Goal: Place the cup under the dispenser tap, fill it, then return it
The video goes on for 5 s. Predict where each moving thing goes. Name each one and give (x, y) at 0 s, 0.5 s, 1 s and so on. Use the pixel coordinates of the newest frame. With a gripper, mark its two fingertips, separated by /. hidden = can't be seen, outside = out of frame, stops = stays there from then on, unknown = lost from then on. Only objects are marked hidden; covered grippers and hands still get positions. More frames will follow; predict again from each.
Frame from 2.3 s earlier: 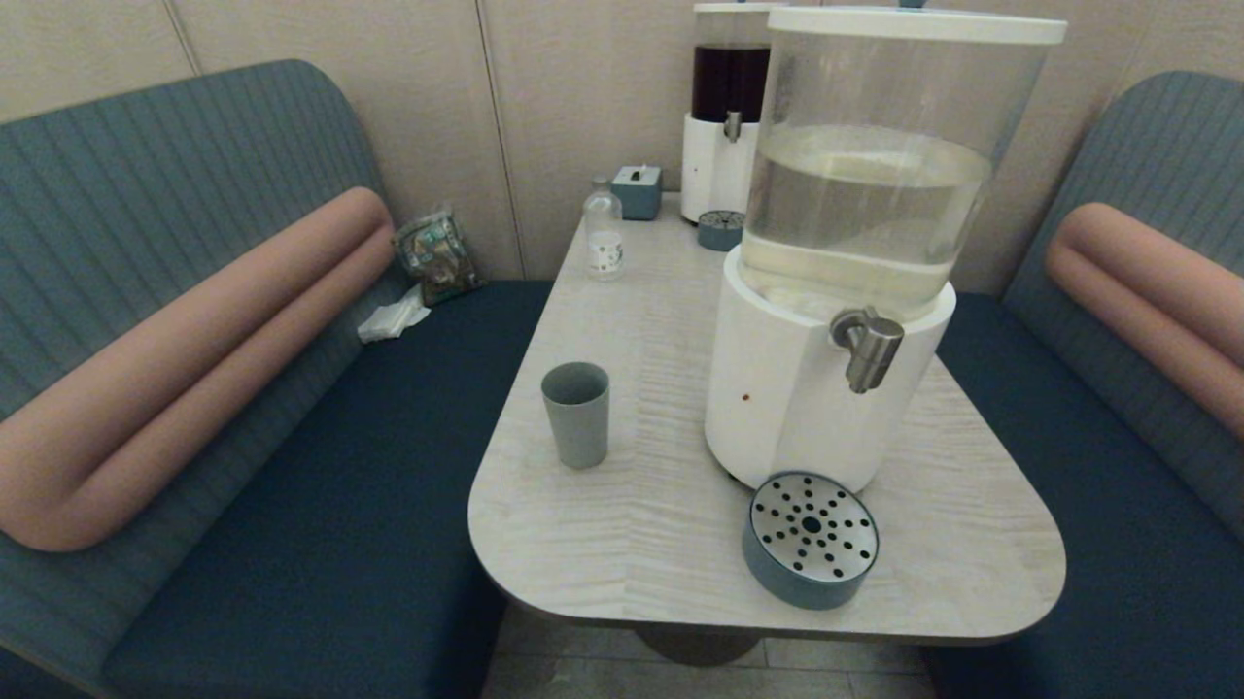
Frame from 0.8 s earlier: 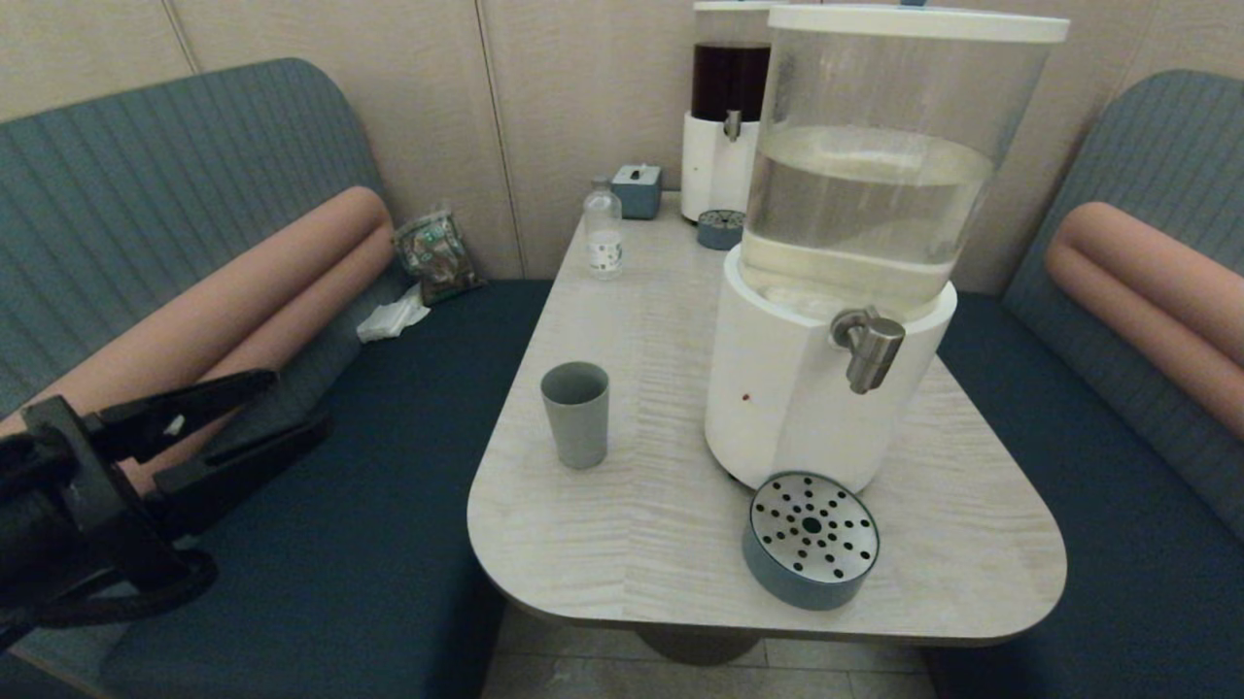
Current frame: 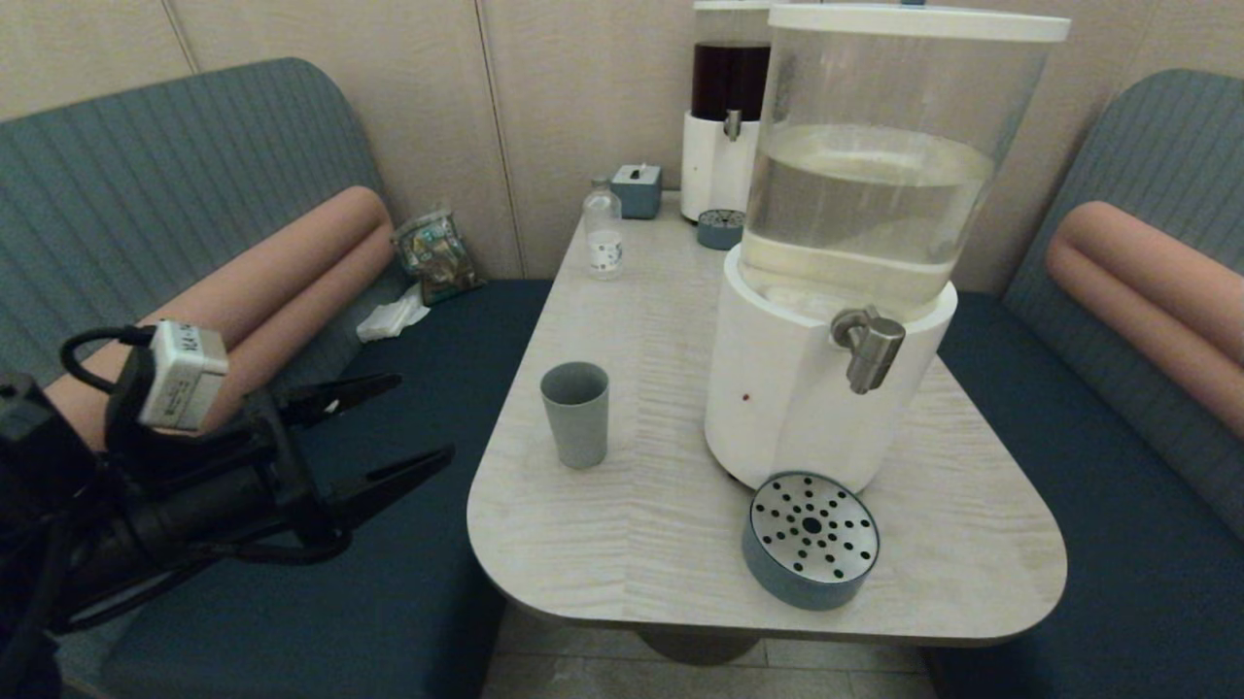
grey-green cup: (575, 414) (575, 414) (575, 414) (575, 414) (575, 414) (576, 410) (579, 411) (579, 415) (617, 414) (694, 426) (768, 438)
robot's left gripper: (396, 376)/(444, 445) (461, 375)/(492, 435) (506, 390)/(534, 445) (545, 378)/(577, 429) (574, 373)/(609, 421) (588, 370)/(612, 402) (592, 372)/(614, 401) (593, 376)/(615, 405) (631, 363)/(656, 399) (711, 383)/(741, 430) (794, 382)/(831, 433)

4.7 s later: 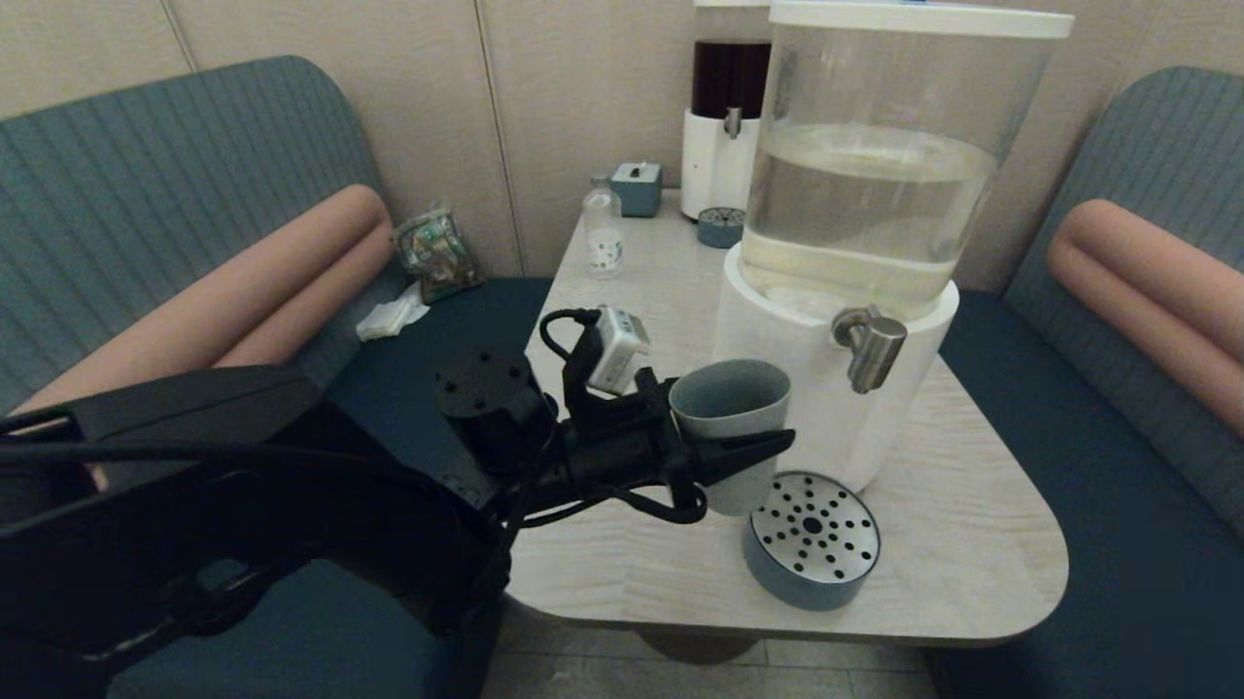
grey-green cup: (733, 433) (788, 443) (803, 452) (809, 462) (811, 462) (812, 463) (830, 470) stops
robot's left gripper: (754, 379)/(788, 429) (807, 390)/(843, 441) (815, 402)/(848, 448) (815, 409)/(849, 453) (818, 414)/(852, 458) (819, 414)/(852, 458) (814, 408)/(861, 469) (807, 411)/(858, 478) (785, 421)/(843, 494) (748, 445)/(812, 532) (555, 308)/(595, 349)

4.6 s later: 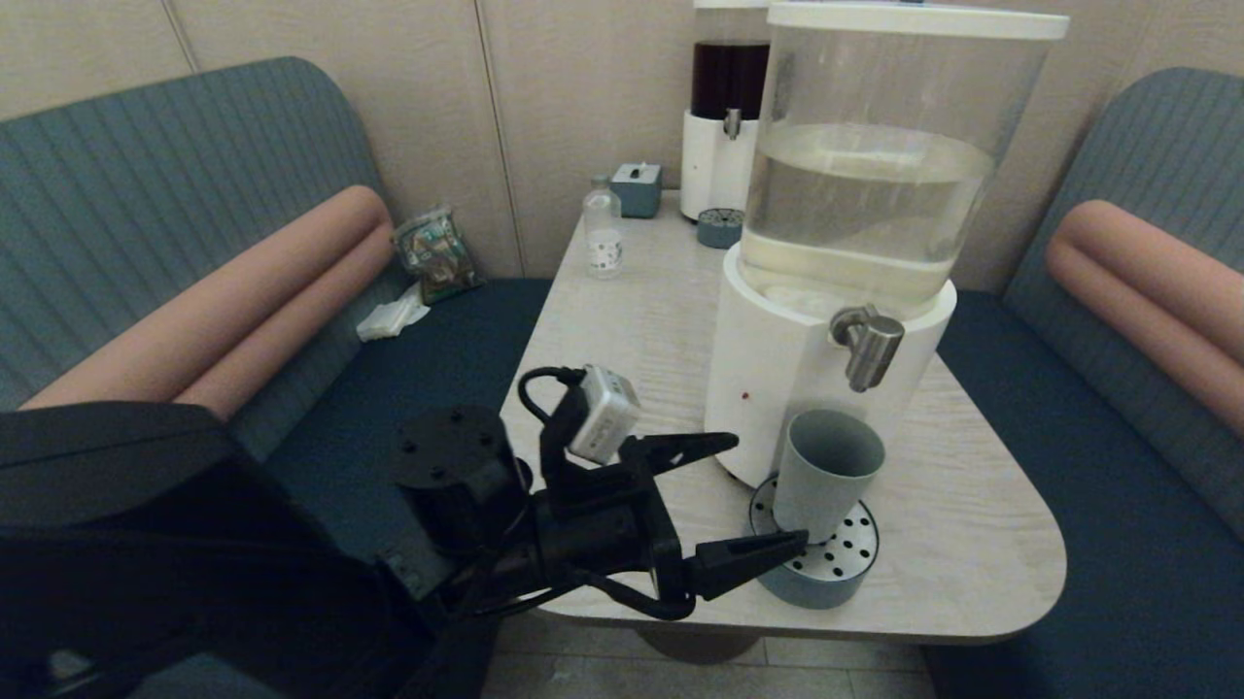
robot's left gripper: (734, 437)/(802, 530) (440, 245)/(460, 262) outside outside outside outside stops
robot's right gripper: outside outside outside outside outside outside outside outside outside outside (1047, 246)/(1049, 245)

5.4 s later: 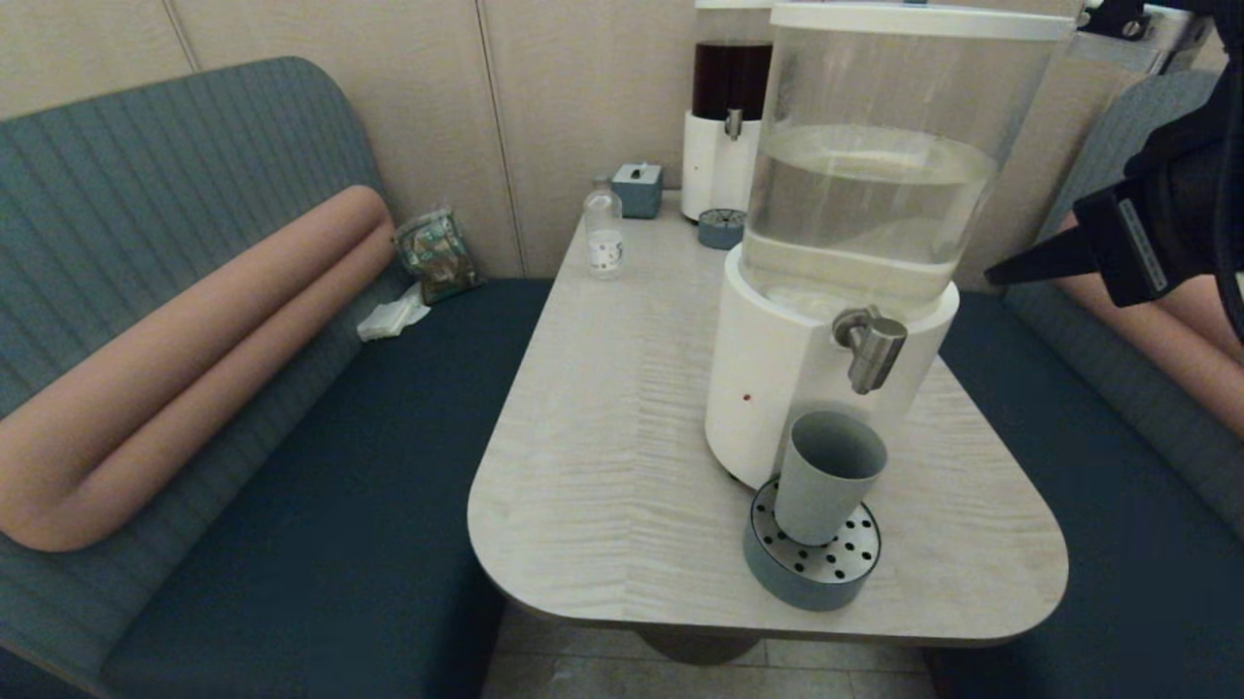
metal tap lever: (871, 317) (871, 317) (871, 317) (871, 315) (867, 313) (857, 311) (848, 309) stops
robot's right gripper: (987, 265)/(989, 265) (945, 279)/(947, 278) (907, 293)/(909, 293) (885, 313)/(887, 312) (872, 315)/(874, 314) (856, 313)/(858, 312) (841, 313)/(843, 313) (832, 310)/(834, 309) (858, 308)/(860, 308) (891, 277)/(893, 276) (879, 290)/(881, 290)

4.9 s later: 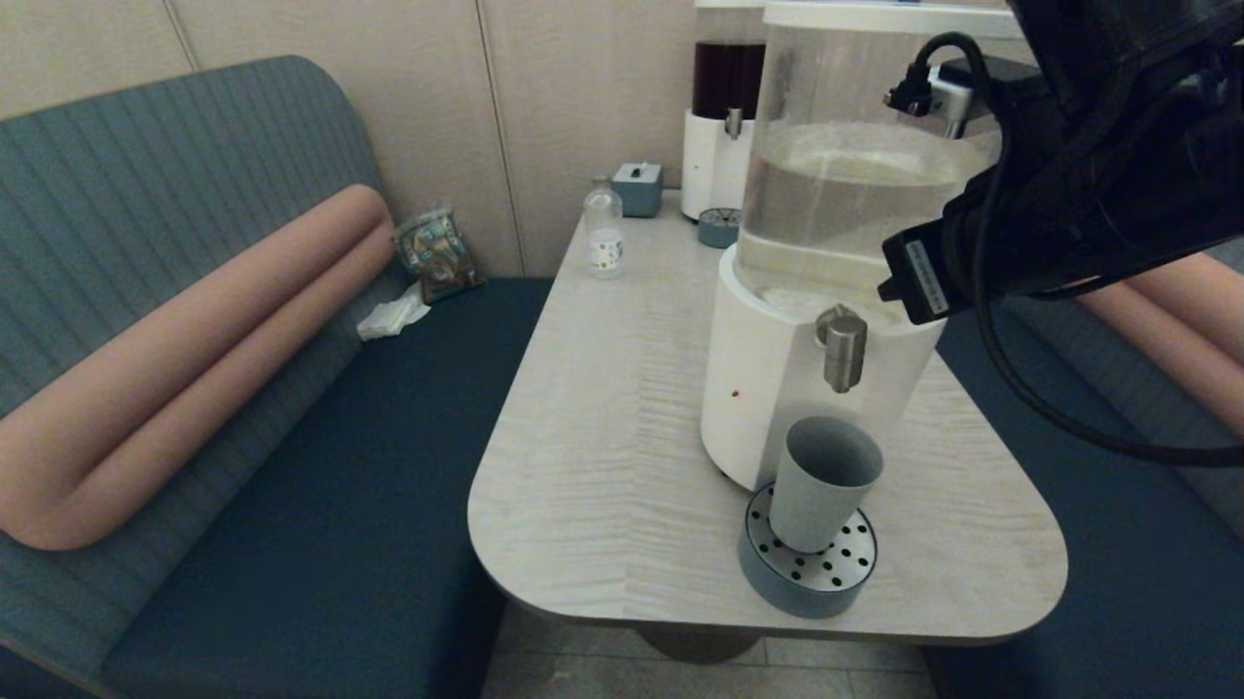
robot's right gripper: (880, 284)/(883, 283) (854, 299)/(856, 299) (843, 298)/(845, 297) (828, 303)/(830, 303) (816, 305)/(817, 304) (820, 299)/(822, 299) (837, 285)/(839, 284) (838, 288)/(840, 288) (835, 293)/(837, 292) (847, 284)/(849, 283) (857, 286)/(859, 286)

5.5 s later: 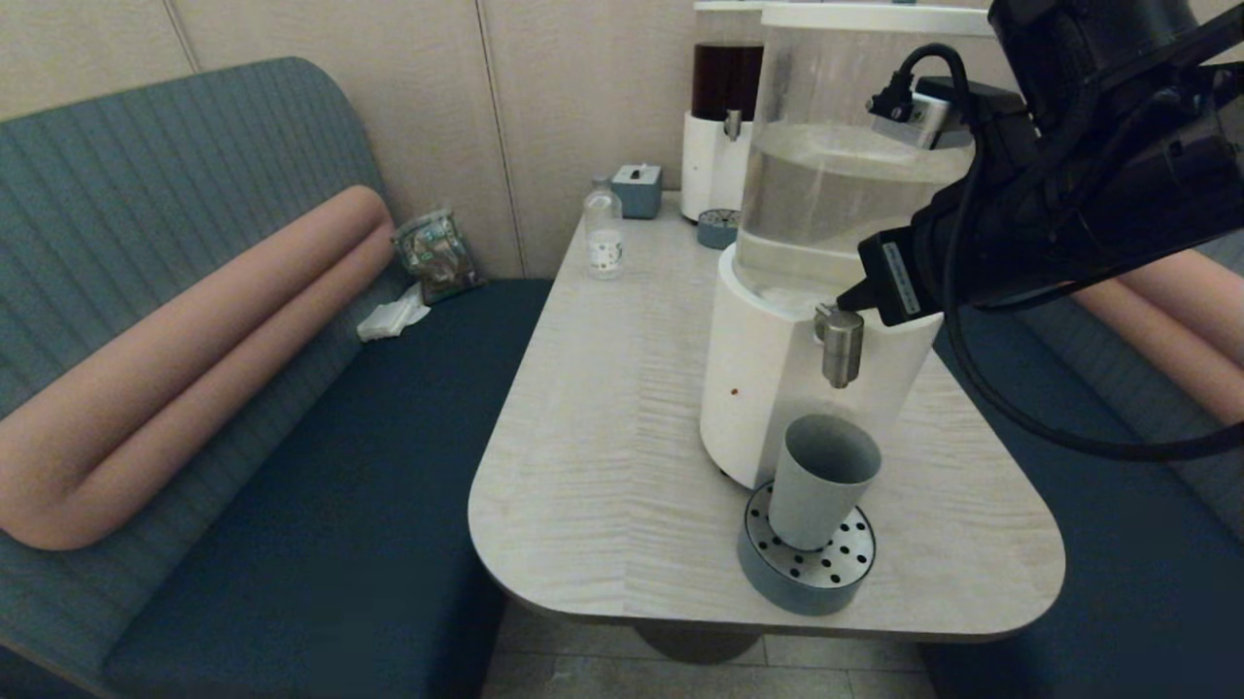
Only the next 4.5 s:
robot's right gripper: (845, 294)/(847, 294) (838, 298)/(840, 298) (828, 300)/(830, 300) (823, 302)/(825, 301) (816, 305)/(818, 305) (807, 310)/(809, 309) (813, 309)/(815, 309) (862, 261)/(864, 261) (1241, 212)/(1242, 212) outside

